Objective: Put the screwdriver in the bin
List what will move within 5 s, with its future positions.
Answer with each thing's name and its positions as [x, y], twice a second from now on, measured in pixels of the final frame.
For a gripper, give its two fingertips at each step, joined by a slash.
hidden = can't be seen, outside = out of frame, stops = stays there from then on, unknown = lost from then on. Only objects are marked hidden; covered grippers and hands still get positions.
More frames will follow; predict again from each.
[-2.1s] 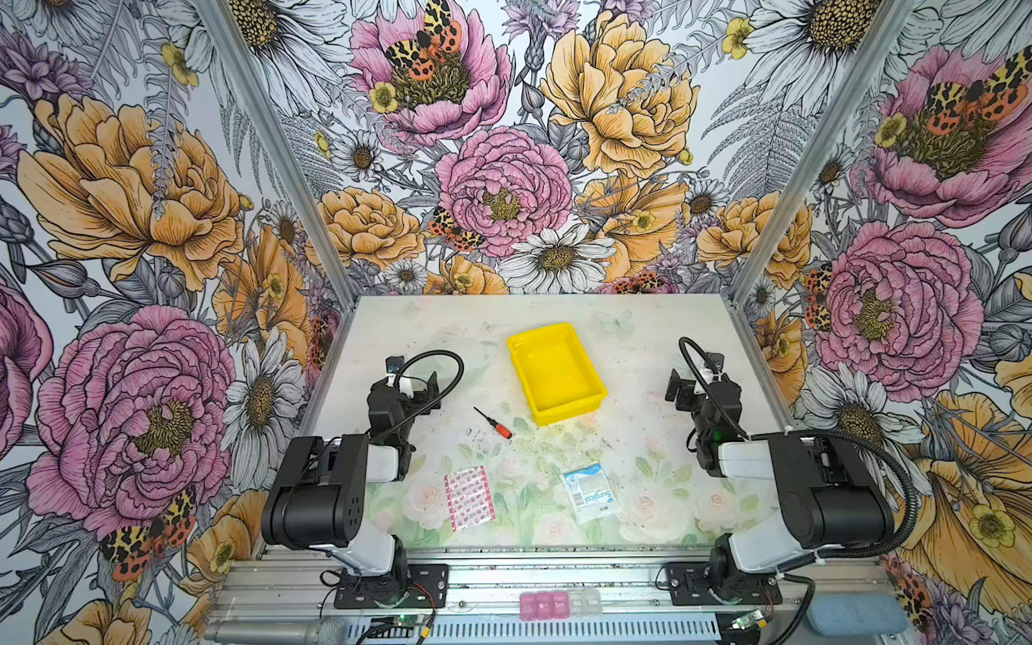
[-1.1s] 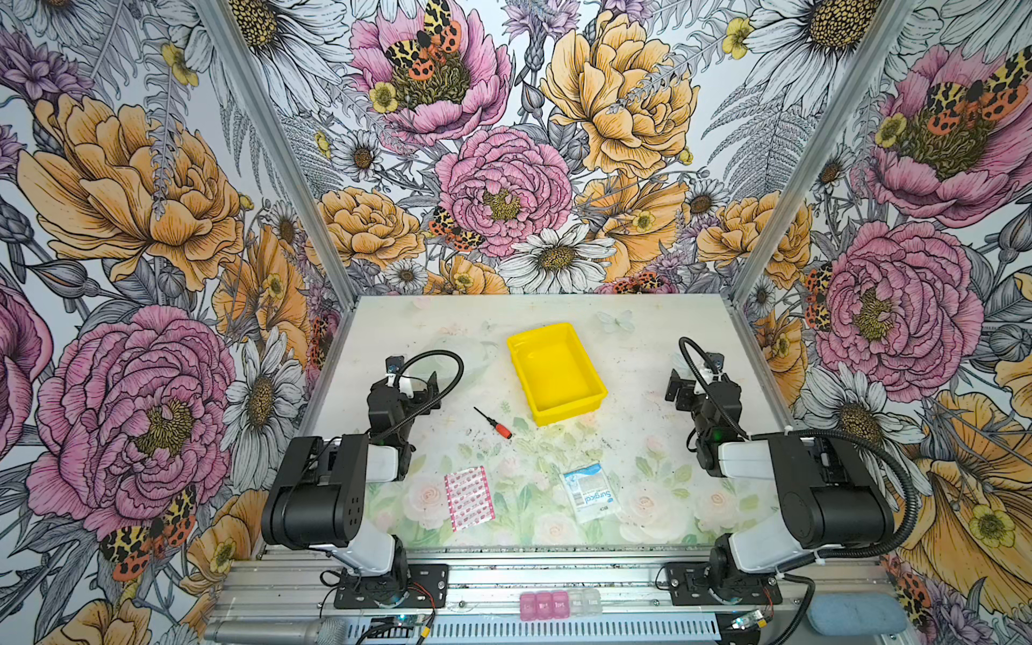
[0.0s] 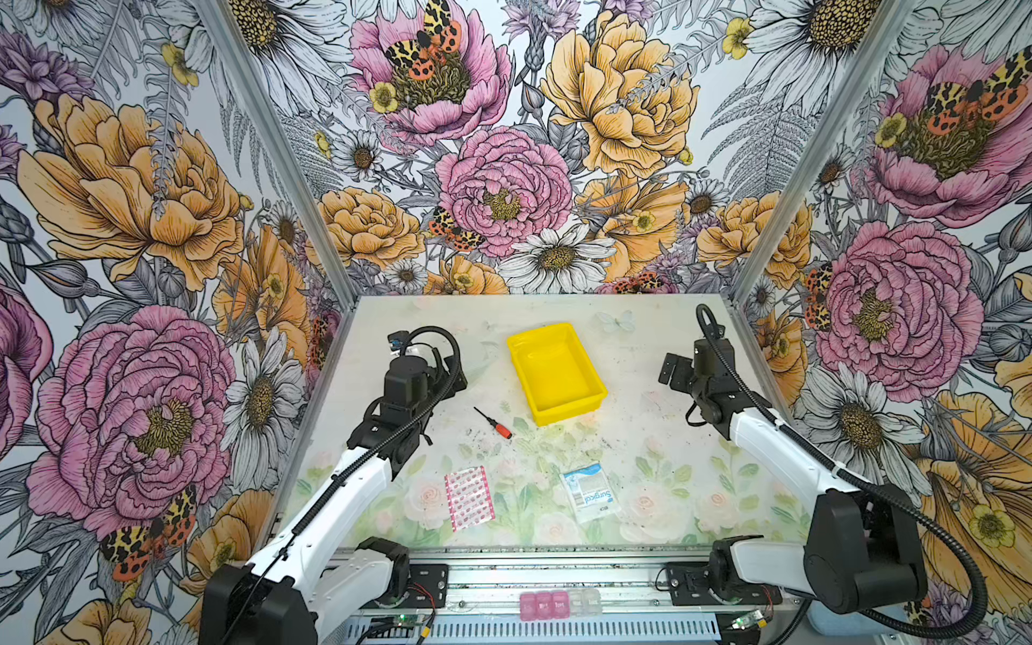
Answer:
orange and black screwdriver: [495, 424] [495, 424] [495, 424] [495, 424] [498, 424] [498, 422] [502, 403] [521, 365] [547, 351] [557, 363] [557, 375]
robot's left gripper: [417, 371]/[456, 357] [486, 401]/[522, 386] [488, 412]/[514, 398] [490, 427]/[510, 417] [497, 427]/[505, 423] [498, 426]/[503, 424] [498, 406]/[503, 404] [525, 350]/[530, 348] [549, 349]/[554, 347] [560, 361]/[565, 359] [558, 374]/[563, 373]
robot's right gripper: [668, 361]/[710, 372] [629, 373]/[669, 380] [605, 374]/[645, 375] [601, 374]/[641, 373] [601, 374]/[641, 373] [602, 368]/[643, 368] [601, 361]/[641, 362] [605, 359]/[646, 361] [615, 351]/[657, 355] stops

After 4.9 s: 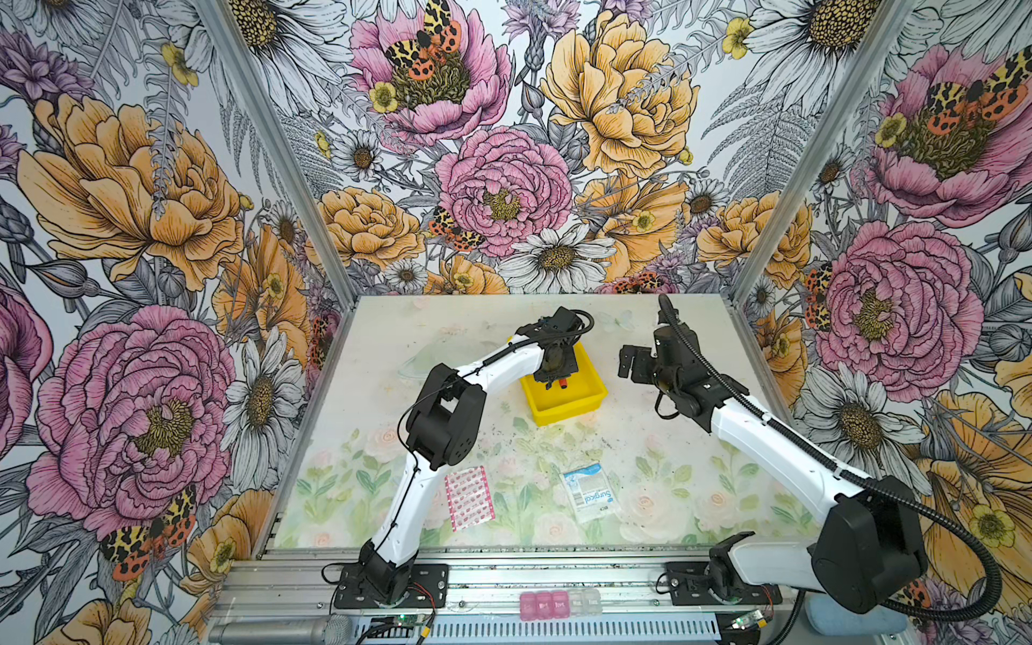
robot's left gripper: [559, 372]/[564, 371] [554, 380]/[559, 379] [551, 381]/[564, 379] [533, 345]/[572, 339] [452, 381]/[496, 385] [349, 429]/[396, 418] [364, 424]/[409, 416] [378, 401]/[421, 396] [385, 392]/[427, 388] [400, 382]/[439, 382] [399, 371]/[438, 371]
robot's right gripper: [622, 352]/[664, 357] [623, 353]/[665, 358] [631, 350]/[674, 357] [657, 343]/[702, 354] [682, 374]/[729, 388] [695, 406]/[743, 417] [693, 415]/[739, 425] [684, 397]/[727, 405] [677, 373]/[717, 380] stops

